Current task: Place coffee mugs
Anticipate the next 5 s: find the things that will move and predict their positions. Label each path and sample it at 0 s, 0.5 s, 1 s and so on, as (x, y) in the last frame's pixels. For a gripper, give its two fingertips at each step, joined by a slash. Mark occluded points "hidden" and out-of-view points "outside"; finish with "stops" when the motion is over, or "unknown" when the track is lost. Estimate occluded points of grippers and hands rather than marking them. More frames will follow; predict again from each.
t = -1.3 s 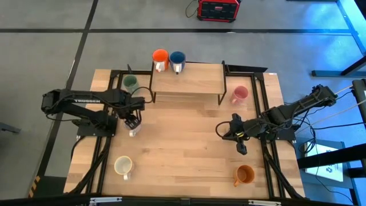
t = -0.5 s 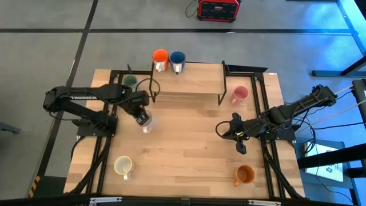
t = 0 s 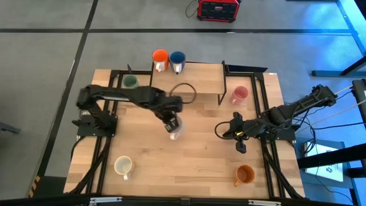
white patterned mug: (176, 128) (180, 130) (185, 131) (189, 133) (189, 133) (189, 133) (189, 133) (189, 133) (189, 129) (190, 117) (194, 89)
robot's left gripper: (171, 118)/(171, 118) (182, 126)/(183, 127) (184, 125)/(184, 125) (184, 124)/(186, 127) (171, 127)/(172, 131) (144, 126)/(146, 130) stops
robot's right gripper: (223, 137)/(223, 136) (225, 136)/(225, 136) (225, 136)/(225, 136) (223, 136)/(224, 133) (205, 132)/(207, 124) (193, 126)/(198, 121) (191, 128)/(196, 124) (191, 126)/(195, 122) (193, 123)/(193, 123) (193, 111)/(193, 111) (201, 80)/(201, 80)

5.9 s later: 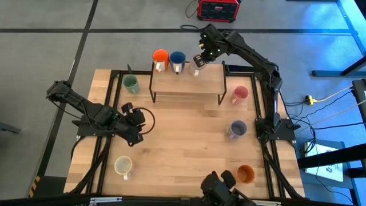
robot's left gripper: (144, 120)/(145, 124) (144, 120)/(145, 124) (144, 120)/(145, 124) (144, 120)/(145, 124) (144, 120)/(145, 124) (144, 120)/(145, 124) (144, 120)/(145, 124) (144, 119)/(145, 123) (144, 119)/(145, 123) (146, 120)/(147, 124) (162, 139)/(161, 144)
robot's right gripper: (203, 60)/(203, 60) (200, 59)/(200, 59) (198, 59)/(200, 58) (197, 59)/(199, 57) (194, 55)/(196, 53) (202, 61)/(204, 59) (201, 74)/(201, 74) (200, 68)/(200, 67) (201, 66)/(201, 66) (199, 86)/(199, 86) (192, 153)/(192, 153)

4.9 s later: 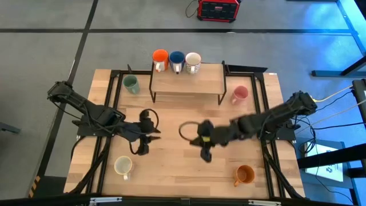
cream mug: (124, 167) (124, 167) (124, 167) (124, 167) (124, 167) (130, 165) (147, 161) (176, 150) (182, 146) stops
robot's left gripper: (161, 133)/(161, 138) (142, 165)/(141, 169) (121, 158)/(123, 163) (120, 154)/(122, 161) (122, 155)/(123, 161) (125, 157)/(125, 157) (148, 151)/(148, 152) (177, 140)/(177, 140) (181, 138)/(181, 138) (182, 137)/(183, 139) (176, 138)/(177, 141)
robot's right gripper: (190, 144)/(190, 144) (203, 169)/(203, 169) (209, 177)/(209, 177) (209, 173)/(209, 173) (210, 171)/(210, 171) (209, 172)/(209, 172) (208, 171)/(209, 165) (209, 176)/(211, 167) (209, 177)/(210, 169) (209, 177)/(210, 169) (201, 170)/(202, 161)

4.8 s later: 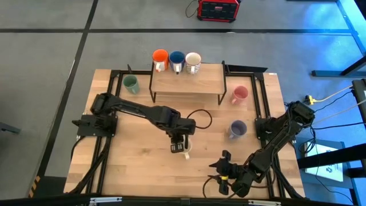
cream mug: (184, 147) (184, 147) (184, 147) (184, 146) (186, 146) (186, 146) (188, 144) (194, 132) (201, 106) (208, 80) (211, 65)
robot's left gripper: (180, 137)/(180, 140) (164, 149)/(164, 153) (173, 152)/(174, 155) (175, 147)/(176, 150) (177, 147)/(178, 150) (177, 147)/(178, 150) (175, 149)/(175, 153) (162, 135)/(162, 139) (161, 113)/(161, 116) (161, 99)/(162, 102) (160, 93)/(162, 96)
robot's right gripper: (207, 174)/(208, 166) (194, 165)/(194, 157) (190, 163)/(190, 156) (187, 163)/(187, 155) (183, 164)/(184, 156) (183, 161)/(183, 158) (184, 160)/(184, 160) (188, 143)/(188, 143) (200, 104)/(200, 104) (208, 77)/(208, 77) (205, 75)/(205, 75)

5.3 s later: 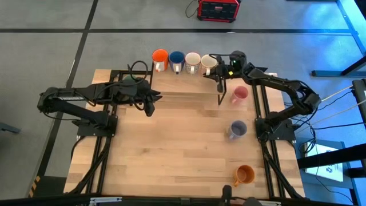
robot's left gripper: (160, 93)/(162, 96) (161, 94)/(162, 97) (161, 94)/(162, 97) (161, 94)/(162, 97) (162, 96)/(164, 99) (162, 111)/(162, 114) (149, 129)/(148, 133) (146, 127)/(146, 131) stops
robot's right gripper: (203, 76)/(203, 76) (204, 76)/(204, 74) (207, 78)/(208, 74) (219, 81)/(220, 77) (218, 109)/(218, 105) (228, 131)/(230, 129) (229, 129)/(233, 128) (228, 132)/(232, 130) (230, 132)/(230, 132) (210, 132)/(210, 132) (195, 138)/(195, 138)

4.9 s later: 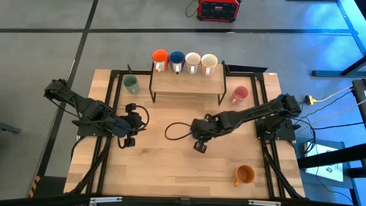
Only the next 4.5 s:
robot's left gripper: (146, 125)/(146, 129) (146, 127)/(146, 131) (145, 128)/(145, 132) (145, 131)/(145, 134) (150, 134)/(149, 135) (157, 138)/(157, 139) (170, 138)/(170, 138) (170, 146)/(170, 147) stops
robot's right gripper: (197, 136)/(197, 135) (194, 144)/(194, 143) (193, 146)/(194, 144) (194, 145)/(195, 139) (196, 138)/(197, 132) (206, 145)/(207, 140) (210, 156)/(210, 150) (200, 156)/(200, 150) (195, 155)/(195, 150) (194, 153)/(194, 153)

